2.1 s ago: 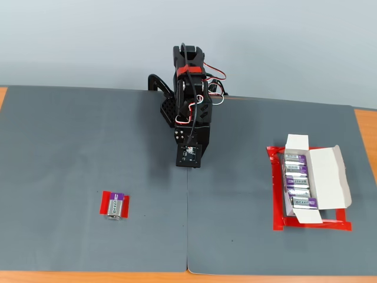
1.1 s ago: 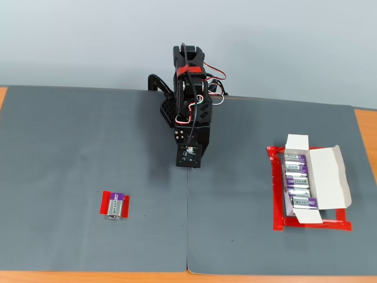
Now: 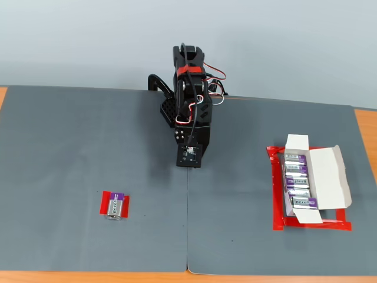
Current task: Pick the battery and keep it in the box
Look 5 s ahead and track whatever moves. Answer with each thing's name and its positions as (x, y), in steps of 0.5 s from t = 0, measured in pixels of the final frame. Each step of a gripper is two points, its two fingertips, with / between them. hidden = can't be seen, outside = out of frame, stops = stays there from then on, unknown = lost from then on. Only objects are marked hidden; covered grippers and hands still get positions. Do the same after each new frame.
gripper: (192, 168)/(192, 168) (193, 168)/(193, 168) (194, 164)/(194, 164) (189, 163)/(189, 163) (153, 180)/(153, 180) (127, 197)/(127, 197) (128, 205)/(108, 200) (132, 205)/(108, 200) (134, 205)/(111, 200) (130, 209)/(107, 204) (127, 208)/(103, 202)

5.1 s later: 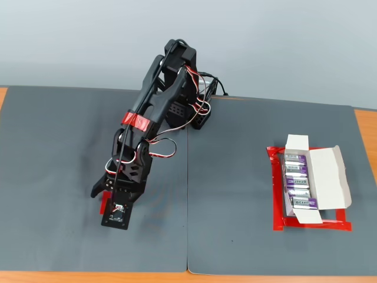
purple and silver 9V battery: hidden hidden hidden hidden hidden (240, 203) (272, 186) (314, 166) (310, 178) (307, 182) (304, 180)
gripper: (125, 207)/(102, 201) (124, 206)/(115, 204) (124, 206)/(116, 204) (125, 209)/(117, 206) (151, 205)/(142, 203) (212, 205)/(202, 206) (276, 186)/(269, 190) (313, 161)/(309, 167) (306, 174)/(302, 180) (313, 169)/(310, 175) (315, 166)/(312, 172)

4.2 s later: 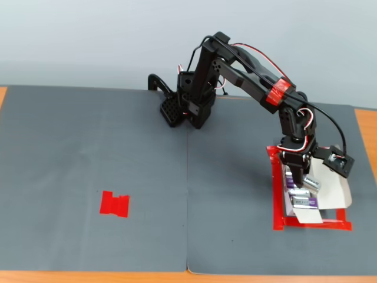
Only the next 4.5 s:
purple and silver 9V battery: (309, 183) (305, 181) (302, 179) (299, 179) (295, 180) stops
gripper: (308, 178)/(304, 184) (315, 166)/(312, 172) (315, 166)/(312, 172) (312, 167)/(307, 179) (316, 165)/(316, 167) (292, 172)/(291, 173) (224, 168)/(223, 169) (189, 174)/(188, 174) (187, 181)/(186, 180) (186, 169)/(185, 169)

